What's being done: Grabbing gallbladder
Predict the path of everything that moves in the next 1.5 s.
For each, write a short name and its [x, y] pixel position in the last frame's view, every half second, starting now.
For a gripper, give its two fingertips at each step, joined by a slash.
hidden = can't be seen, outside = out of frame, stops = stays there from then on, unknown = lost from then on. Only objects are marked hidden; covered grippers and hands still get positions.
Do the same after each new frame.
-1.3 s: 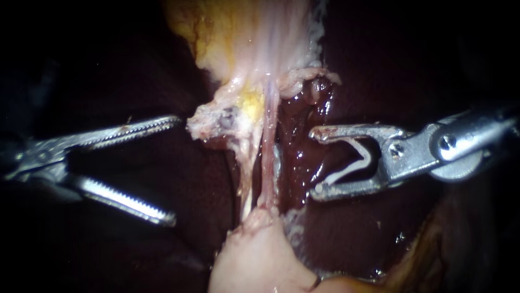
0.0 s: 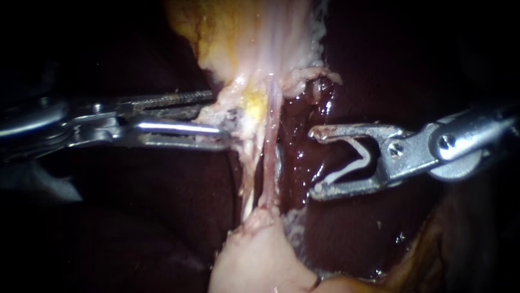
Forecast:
gallbladder: [250, 55] [250, 55] [247, 54] [234, 47]
left gripper: [214, 95]/[232, 139] [220, 107]/[226, 121] [213, 111]/[217, 118] [176, 83]/[180, 90]

